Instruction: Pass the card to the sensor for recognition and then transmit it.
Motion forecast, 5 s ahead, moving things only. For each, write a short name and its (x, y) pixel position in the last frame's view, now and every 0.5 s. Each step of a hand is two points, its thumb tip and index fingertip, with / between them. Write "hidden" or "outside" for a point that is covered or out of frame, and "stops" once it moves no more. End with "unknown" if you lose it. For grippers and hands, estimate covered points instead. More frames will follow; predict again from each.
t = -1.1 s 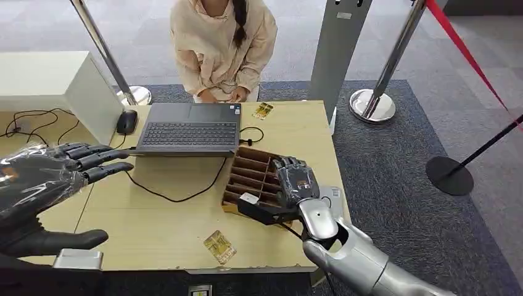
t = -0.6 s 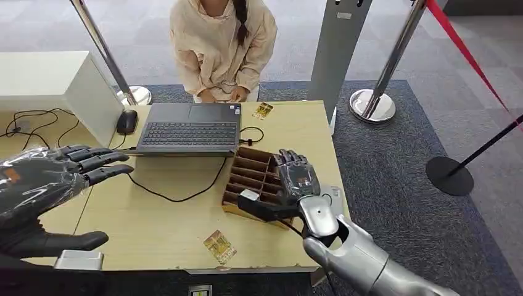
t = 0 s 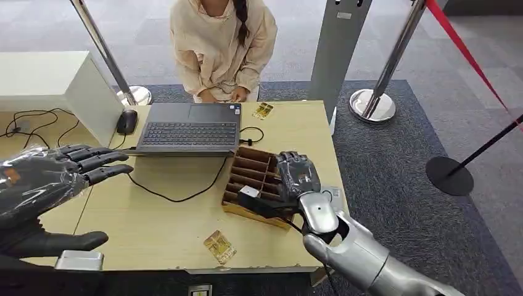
right robot hand: (279, 180)/(277, 156) (279, 180)/(277, 156) (278, 177)/(276, 157) (277, 176)/(275, 158) (279, 173)/(277, 163) (279, 173)/(278, 164) (277, 168)/(276, 159) (273, 162)/(273, 151) (270, 149)/(269, 138) (265, 140)/(262, 126) (253, 143)/(259, 110)
human hand on the left: (215, 99)/(213, 105) (215, 99)/(213, 105) (215, 99)/(213, 105) (215, 99)/(213, 105) (215, 99)/(213, 105) (221, 96)/(220, 103) (226, 81)/(226, 88) (249, 112)/(242, 126) (266, 134)/(260, 149) (259, 129)/(257, 139) (246, 107)/(244, 113)
human hand on the right: (232, 96)/(231, 102) (232, 96)/(231, 102) (232, 96)/(231, 102) (232, 96)/(231, 102) (232, 96)/(231, 102) (232, 96)/(231, 102) (233, 96)/(231, 102) (235, 96)/(233, 102) outside outside (242, 91)/(239, 99)

